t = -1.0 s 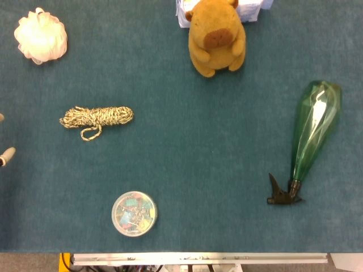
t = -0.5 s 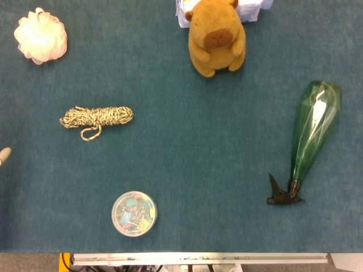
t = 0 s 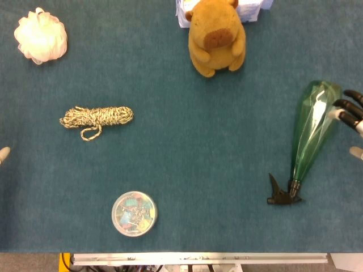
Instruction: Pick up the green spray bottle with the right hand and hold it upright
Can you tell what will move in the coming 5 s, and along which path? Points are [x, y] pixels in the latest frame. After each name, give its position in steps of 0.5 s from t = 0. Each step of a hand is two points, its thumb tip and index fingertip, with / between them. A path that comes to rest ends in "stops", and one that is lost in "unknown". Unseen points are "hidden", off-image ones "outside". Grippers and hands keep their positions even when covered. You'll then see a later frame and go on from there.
green spray bottle: [310, 136] [310, 136] [310, 136] [310, 136] [310, 136] [312, 138] [310, 137] [310, 132] [300, 126] [289, 120] [303, 110]
left robot hand: [8, 148]/[0, 116] [7, 150]/[0, 117] [5, 149]/[0, 117] [3, 148]/[0, 116] [2, 149]/[0, 117] stops
right robot hand: [351, 150]/[330, 114] [341, 155]/[308, 127] [331, 150]/[296, 128] [319, 148]/[284, 130] [314, 152]/[281, 137] [312, 152]/[283, 138] [311, 151]/[284, 137] [313, 147]/[289, 126] [303, 142]/[290, 111] [291, 141]/[287, 102] [297, 130]/[301, 92]

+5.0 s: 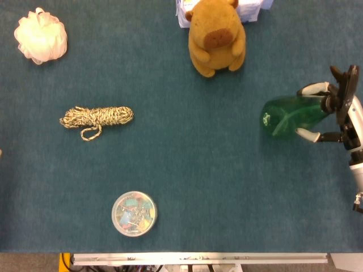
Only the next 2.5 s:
green spray bottle: [303, 110] [301, 113] [294, 121] [288, 119] stops
right robot hand: [297, 130]/[301, 92] [296, 131]/[299, 96] [292, 139]/[294, 103] [297, 144]/[317, 82] [324, 142]/[338, 78] [354, 137]/[362, 76]

